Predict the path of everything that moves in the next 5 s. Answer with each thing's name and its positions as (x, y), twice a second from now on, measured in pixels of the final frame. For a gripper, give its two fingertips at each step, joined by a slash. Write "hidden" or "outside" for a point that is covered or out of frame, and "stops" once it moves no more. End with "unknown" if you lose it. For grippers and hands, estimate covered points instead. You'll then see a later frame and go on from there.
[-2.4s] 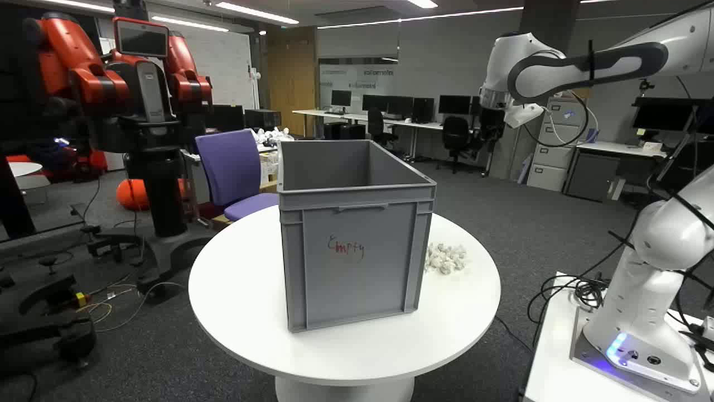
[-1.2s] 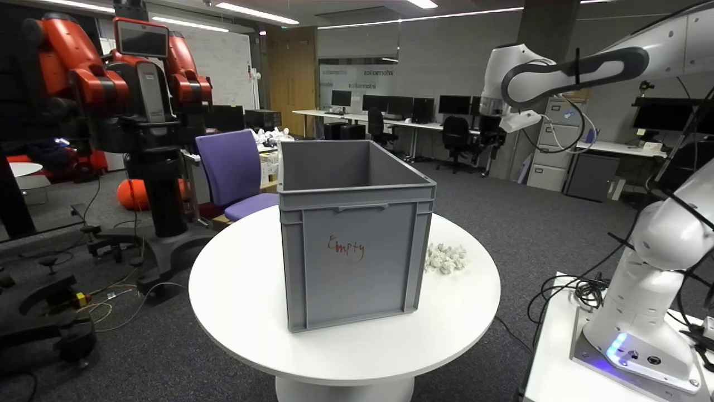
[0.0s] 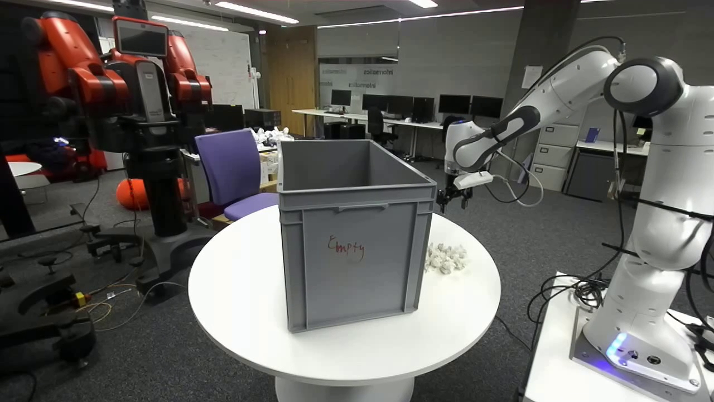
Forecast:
white crumpled paper clump: (431, 249) (431, 249) (431, 249) (431, 249) (431, 249) (431, 249) (431, 249) (430, 249) (428, 246) (428, 233) (429, 216)
gripper: (463, 208)/(445, 213) (460, 212)/(440, 216) (457, 229)/(437, 232) (447, 237)/(427, 238) (444, 237)/(425, 238) (441, 240)/(421, 238) (441, 246)/(422, 244) (434, 249)/(417, 248) (426, 249)/(421, 248) (424, 234)/(423, 234) (430, 215)/(429, 215)

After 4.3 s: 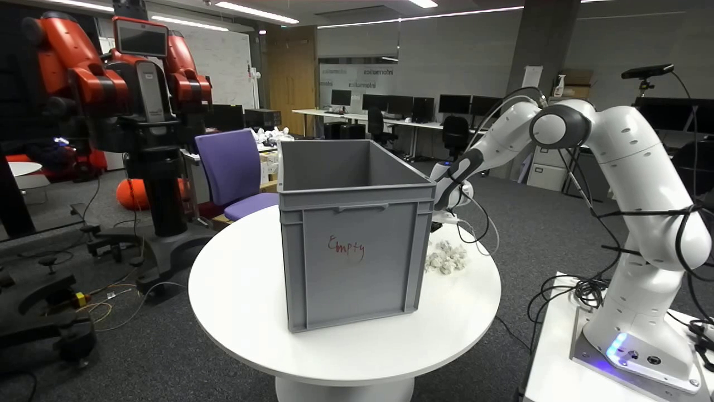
white crumpled paper clump: (427, 238) (428, 224) (432, 196) (436, 167) (435, 146) (422, 148) (409, 145) (393, 143) hidden hidden hidden
gripper: (423, 238)/(423, 238) (427, 224)/(426, 223) (437, 192)/(437, 192) (444, 158)/(444, 158) (436, 139)/(436, 139) (423, 142)/(423, 142) (409, 139)/(409, 138) (394, 134)/(394, 134) (374, 144)/(368, 142) (378, 140)/(358, 130) (400, 143)/(376, 133)

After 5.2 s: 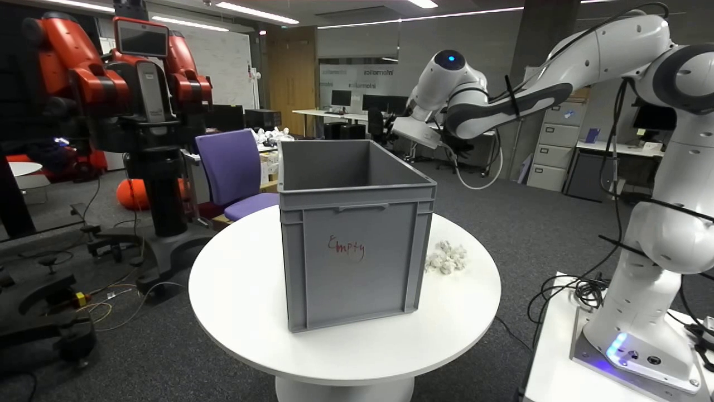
gripper: (412, 146)/(389, 136) (444, 162)/(421, 156) (461, 192)/(439, 188) (470, 219)/(449, 218) (474, 231)/(454, 229) (471, 243)/(451, 242) (467, 250)/(447, 250) (460, 252)/(449, 251) (452, 244)/(452, 244) (454, 238)/(450, 238) (461, 239)/(446, 238)

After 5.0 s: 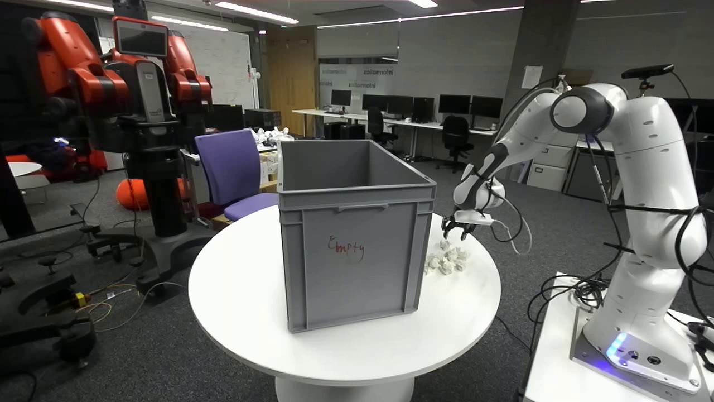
white crumpled paper clump: (442, 247) (442, 247) (441, 246) (440, 245) (437, 237) (436, 215) (433, 180) (431, 146) hidden hidden hidden
gripper: (461, 239)/(446, 238) (458, 240)/(439, 238) (452, 240)/(433, 239) (444, 244)/(434, 244) (438, 234)/(438, 234) (437, 213)/(437, 213) (437, 174)/(436, 174) (430, 141)/(430, 141) (407, 134)/(407, 134) (395, 146)/(387, 141) (407, 146)/(388, 133)

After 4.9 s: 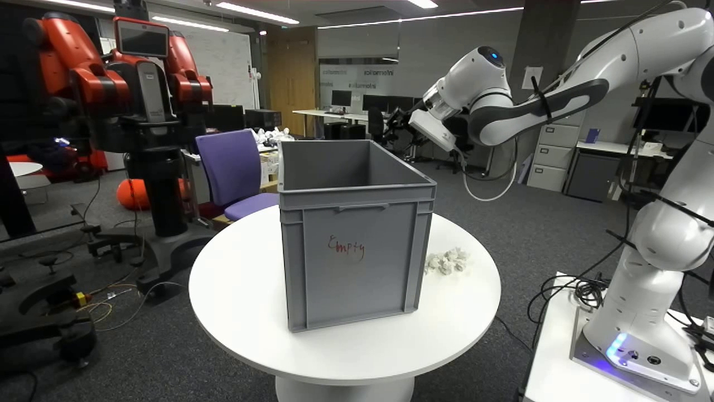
white crumpled paper clump: (453, 255) (453, 255) (453, 255) (453, 255) (453, 255) (452, 255) (450, 254) (448, 241) (446, 209) (446, 176) (437, 156)
gripper: (401, 147)/(385, 136) (429, 153)/(409, 140) (468, 189)/(446, 183) (474, 219)/(451, 217) (470, 239)/(448, 238) (462, 250)/(441, 250) (453, 255)/(442, 255) (445, 239)/(443, 239) (442, 207)/(440, 206) (442, 171)/(440, 170) (434, 144)/(432, 143)

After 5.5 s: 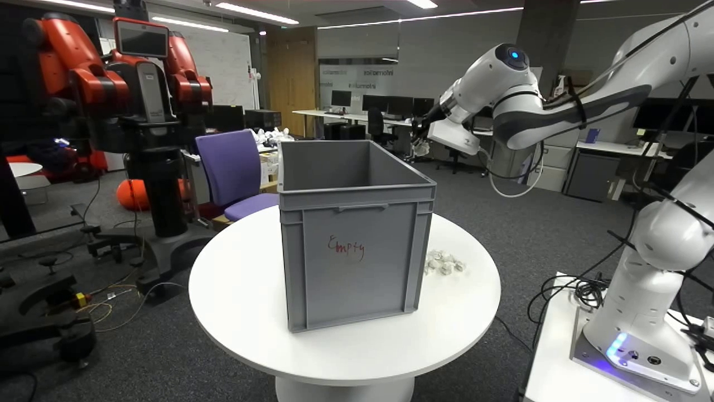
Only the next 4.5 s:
white crumpled paper clump: (421, 147) (399, 152) hidden hidden hidden hidden hidden hidden hidden hidden
gripper: (414, 143)/(411, 142) (392, 146)/(389, 145) (388, 147)/(372, 142) (397, 146)/(371, 137) (411, 142)/(387, 134) (446, 167)/(423, 161) (471, 199)/(449, 195) (461, 225)/(441, 221) (457, 255)/(438, 252) (458, 250)/(439, 248)

